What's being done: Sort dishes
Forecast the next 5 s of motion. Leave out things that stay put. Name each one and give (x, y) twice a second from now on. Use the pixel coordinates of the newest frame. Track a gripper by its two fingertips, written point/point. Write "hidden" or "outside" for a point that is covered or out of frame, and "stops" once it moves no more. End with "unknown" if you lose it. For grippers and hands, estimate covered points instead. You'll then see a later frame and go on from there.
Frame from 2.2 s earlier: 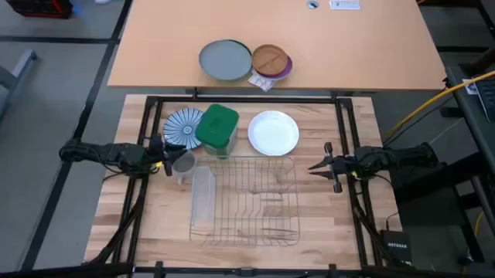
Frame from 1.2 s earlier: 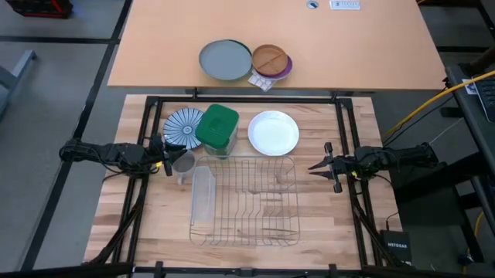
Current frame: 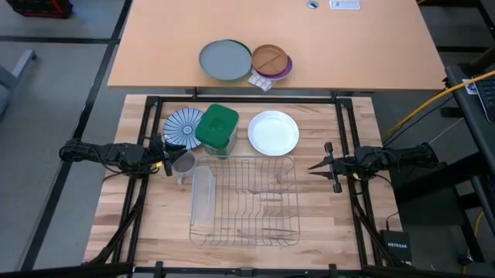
robot's left gripper: (186, 147)/(187, 150) (186, 144)/(187, 146) (176, 131)/(178, 135) (164, 124)/(167, 127) (164, 115)/(167, 117) (164, 127)/(167, 130) (167, 132)/(168, 136) (167, 129)/(168, 133) (169, 111)/(171, 114) (175, 95)/(178, 97) (173, 114)/(180, 118)
robot's right gripper: (309, 173)/(308, 170) (309, 173)/(308, 170) (309, 169)/(309, 166) (309, 156)/(309, 153) stops

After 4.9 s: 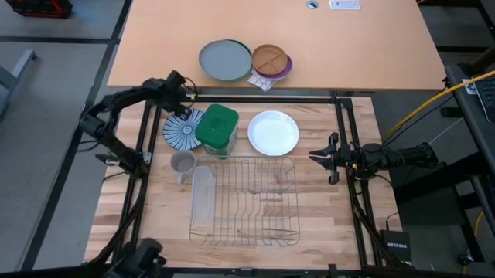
blue striped plate: (184, 129) (184, 129) (184, 129) (184, 129) (184, 129) (187, 132) (190, 135) (193, 138) (196, 142) (197, 142) (197, 137)
container with green lid: (217, 130) (217, 130) (217, 130) (217, 130) (217, 130) (221, 132) (225, 133) (230, 135) (234, 138) stops
robot's left gripper: (174, 111)/(179, 115) (173, 113)/(180, 119) (174, 108)/(183, 112) (175, 105)/(183, 108) (175, 105)/(184, 109) (177, 110)/(185, 114) (177, 122)/(184, 125) (181, 126)/(184, 128) (184, 129)/(185, 129) (185, 128)/(185, 128) (187, 124)/(187, 124)
robot's right gripper: (309, 156)/(309, 153) (309, 156)/(309, 153) (309, 157)/(309, 154) (308, 158)/(308, 155) (308, 162)/(308, 159) (308, 162)/(308, 159) (308, 162)/(308, 159) (308, 162)/(308, 159) (308, 162)/(308, 159) (308, 161)/(308, 158) (313, 146)/(314, 144)

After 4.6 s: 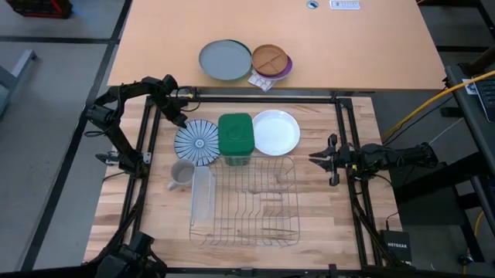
blue striped plate: (197, 142) (198, 136) (198, 129) (199, 128) (199, 128) (200, 128) (202, 127) (206, 125) (207, 125) (206, 123) (204, 119)
robot's left gripper: (185, 128)/(186, 128) (188, 123)/(188, 123) (187, 111)/(187, 111) (186, 110)/(186, 110) (187, 111)/(187, 111) (187, 110)/(187, 110) (190, 109)/(190, 109) (198, 106)/(198, 106) (198, 106)/(198, 106) (196, 103)/(196, 103) (193, 98)/(193, 98)
robot's right gripper: (309, 158)/(309, 155) (313, 146)/(314, 144) (316, 136)/(317, 134) (305, 131)/(306, 128) (268, 97)/(269, 95) (233, 73)/(234, 70) (218, 83)/(219, 82) (223, 91)/(225, 87) (226, 95)/(227, 91) (225, 98)/(225, 93) (233, 114)/(232, 109)

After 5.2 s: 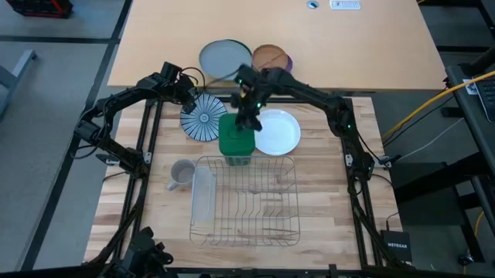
container with green lid: (237, 139) (237, 139) (236, 127) (241, 108) (243, 105) (244, 104) stops
robot's left gripper: (193, 98)/(193, 98) (193, 98)/(193, 98) (192, 99)/(192, 99) (191, 99)/(191, 99) (191, 99)/(191, 99) (191, 102)/(191, 102) (189, 104)/(189, 104) (188, 109)/(188, 109) (183, 112)/(184, 113) (178, 121)/(185, 124) (185, 128)/(190, 130)
robot's right gripper: (238, 132)/(236, 126) (238, 145)/(236, 138) (238, 130)/(237, 123) (242, 109)/(243, 102) (242, 97)/(244, 91) (237, 94)/(237, 87) (232, 119)/(230, 112) (235, 124)/(233, 117) (235, 124)/(234, 117) (237, 131)/(236, 124) (237, 136)/(234, 128)

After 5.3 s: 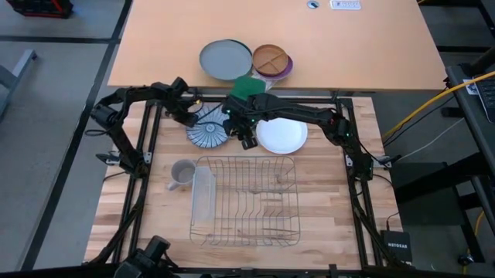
blue striped plate: (209, 126) (212, 131) (214, 134) (210, 128) (211, 130) (214, 133) (215, 133) (215, 132) (215, 135) (215, 133) (215, 129)
robot's left gripper: (190, 127)/(193, 128) (198, 128)/(198, 128) (197, 123)/(197, 123) (195, 113)/(195, 113) (196, 112)/(196, 112) (201, 117)/(201, 117) (200, 115)/(200, 115) (203, 118)/(203, 118) (204, 119)/(204, 119) (202, 114)/(203, 117) (196, 97)/(199, 104)
robot's right gripper: (237, 135)/(234, 128) (237, 135)/(235, 128) (237, 129)/(235, 122) (220, 122)/(221, 114) (217, 112)/(219, 105) (218, 114)/(220, 108) (225, 120)/(226, 114) (222, 129)/(224, 122) (221, 124)/(221, 123) (221, 122)/(221, 122) (223, 113)/(223, 113)

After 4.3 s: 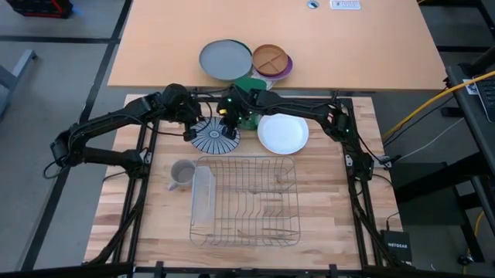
blue striped plate: (215, 135) (215, 131) (215, 126) (215, 121) (212, 118) stops
robot's left gripper: (204, 118)/(204, 119) (201, 107)/(202, 113) (185, 91)/(188, 97) (179, 104)/(181, 111) (181, 125)/(180, 132) (182, 128)/(181, 135) (184, 122)/(183, 130) (187, 121)/(186, 128) (193, 123)/(191, 131) (196, 127)/(194, 135) (201, 120)/(199, 134)
robot's right gripper: (221, 123)/(221, 123) (222, 119)/(222, 119) (224, 108)/(225, 108) (227, 107)/(227, 106) (226, 99)/(226, 99) (225, 103)/(225, 103) stops

